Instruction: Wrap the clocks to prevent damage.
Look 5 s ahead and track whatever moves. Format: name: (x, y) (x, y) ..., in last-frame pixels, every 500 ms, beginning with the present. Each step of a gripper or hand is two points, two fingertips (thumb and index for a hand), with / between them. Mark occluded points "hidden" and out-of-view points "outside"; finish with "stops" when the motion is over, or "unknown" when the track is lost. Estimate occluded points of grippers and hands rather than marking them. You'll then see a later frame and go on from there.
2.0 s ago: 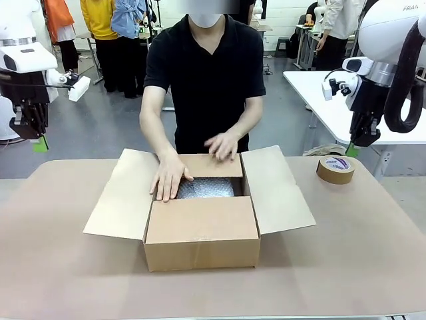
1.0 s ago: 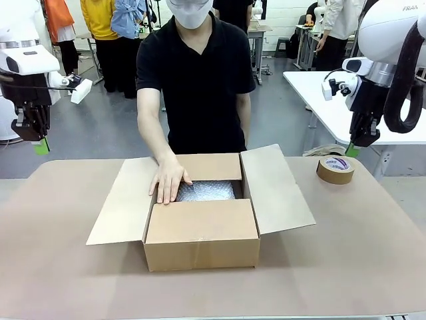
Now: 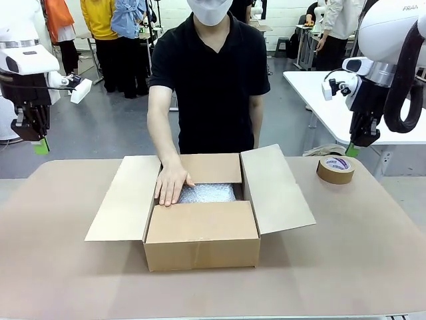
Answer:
brown cardboard box: (202, 211) (202, 211) (202, 211) (202, 211) (202, 211) (202, 211) (202, 211) (201, 210) (200, 209) (197, 209) (193, 209)
robot's right gripper: (349, 156)/(349, 156) (349, 156)/(349, 156) (346, 160)/(346, 160) (332, 171)/(332, 171) (328, 175)/(329, 175) (326, 173)/(326, 173) (301, 182)/(301, 182) (287, 185)/(287, 185) (277, 177)/(277, 177) (254, 173)/(254, 173) (242, 176)/(242, 176)

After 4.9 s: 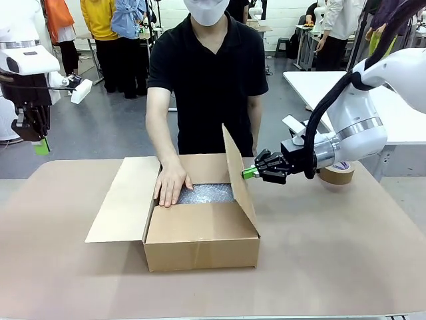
hand on the left: (192, 189)/(174, 204) (192, 178)/(177, 193) (192, 167)/(180, 182) (192, 160)/(182, 175) outside outside outside outside outside outside outside
robot's left gripper: (43, 154)/(43, 154) (43, 154)/(43, 154) (43, 154)/(43, 154) (43, 154)/(43, 154) (43, 154)/(43, 154) (43, 154)/(43, 154) (54, 148)/(54, 148) (53, 170)/(53, 170) (66, 186)/(66, 186) (64, 185)/(65, 185) (71, 191)/(71, 191)
robot's right gripper: (243, 176)/(243, 176) (238, 182)/(238, 182) (235, 186)/(235, 186) stops

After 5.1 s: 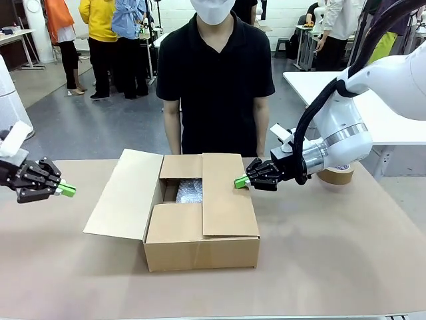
brown cardboard box: (192, 211) (192, 211) (192, 211) (193, 209) (195, 208) (199, 209) (201, 211) stops
roll of brown packing tape: (335, 169) (335, 169) (335, 169) (335, 169) (335, 169) (335, 169) (335, 169) (335, 169) (329, 166) (296, 149) (256, 141)
hand on the left: outside outside outside outside outside outside outside outside outside (217, 131)/(215, 139) (210, 128)/(208, 134)
hand on the right: outside outside outside outside outside outside outside outside (315, 150)/(327, 152) (285, 138)/(293, 144) (249, 127)/(255, 137)
robot's left gripper: (73, 195)/(73, 195) (94, 203)/(94, 203) (112, 200)/(112, 200) (128, 199)/(128, 199) (141, 182)/(141, 182) (149, 181)/(149, 181) (165, 190)/(165, 189) (169, 193)/(169, 193) stops

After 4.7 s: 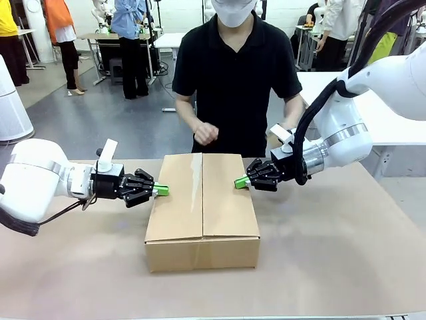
roll of brown packing tape: (282, 143) (239, 139) (195, 136) (199, 130) (206, 144) (202, 138) (208, 147) (203, 134) (203, 139) (201, 144) (200, 147)
hand on the left: (217, 131)/(215, 139) (205, 125)/(203, 131) (194, 119)/(191, 123) (195, 112)/(193, 116) (199, 111)/(198, 114) (195, 132)/(196, 137) (195, 152)/(196, 158) (203, 190)/(205, 197) (208, 229)/(210, 236) (211, 243)/(212, 252) (209, 248)/(205, 266)
hand on the right: (273, 133)/(280, 141) (233, 123)/(239, 134) (192, 113)/(198, 127) (198, 108)/(203, 121) (205, 121)/(209, 134) (203, 114)/(208, 127) (205, 127)/(212, 138) (200, 113)/(205, 124) (201, 123)/(202, 130) (200, 128)/(202, 137) (198, 130)/(203, 140)

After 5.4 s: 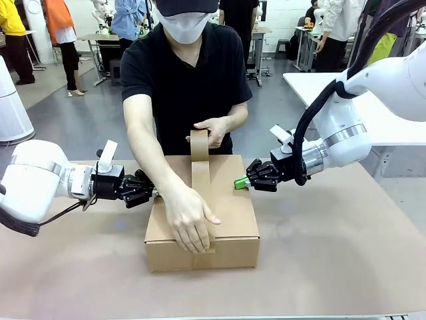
roll of brown packing tape: (200, 147) (204, 142) (202, 137) (200, 137) (201, 145) (201, 148) (203, 150) (205, 150) (205, 151) (207, 151) (202, 144)
hand on the left: (220, 222)/(208, 249) (222, 219)/(210, 251) (221, 217)/(210, 252) (222, 217)/(210, 251) (223, 215)/(211, 248) (222, 199)/(213, 225) (221, 180)/(219, 198) (220, 153)/(231, 162) (216, 146)/(227, 152) stops
hand on the right: (194, 125)/(201, 139) (198, 123)/(202, 133) (198, 121)/(202, 127) (196, 122)/(202, 129) (198, 135)/(205, 141) (199, 138)/(208, 145) (201, 140)/(210, 147) (206, 142)/(214, 149) (211, 145)/(217, 152) stops

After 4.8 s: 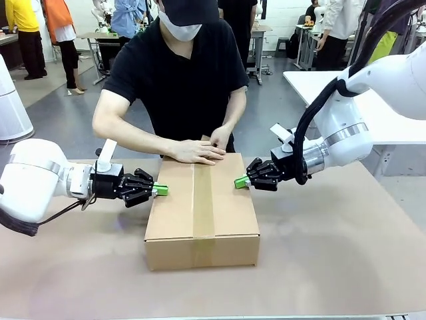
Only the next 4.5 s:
roll of brown packing tape: (208, 151) (204, 148) (209, 146) (216, 140) (222, 138) (232, 135) (268, 135) (304, 149) (327, 165) (327, 165)
hand on the left: (213, 145)/(226, 153) (213, 145)/(227, 154) (213, 146)/(228, 155) (215, 141)/(225, 152) (208, 147)/(217, 157) (203, 153)/(213, 161) (186, 154)/(186, 163) outside outside outside
hand on the right: (210, 143)/(217, 152) (208, 143)/(215, 151) (211, 143)/(218, 149) (220, 141)/(224, 145) (227, 138)/(231, 142) (238, 133)/(242, 138) (269, 127)/(275, 130) (292, 143)/(309, 141) (290, 163)/(314, 157) outside
robot's left gripper: (168, 192)/(168, 192) (168, 192)/(168, 192) (168, 192)/(168, 192) (168, 192)/(168, 192) (168, 192)/(168, 192) (168, 192)/(168, 192) (168, 192)/(168, 192) (167, 191)/(167, 190) (144, 161)/(144, 161) (98, 137)/(98, 137)
robot's right gripper: (235, 185)/(235, 185) (235, 185)/(235, 185) (235, 185)/(235, 185) (235, 185)/(235, 185) (235, 185)/(235, 185) (235, 185)/(235, 185) (235, 185)/(235, 185) (236, 182)/(236, 183) (259, 145)/(259, 145) (302, 133)/(302, 133)

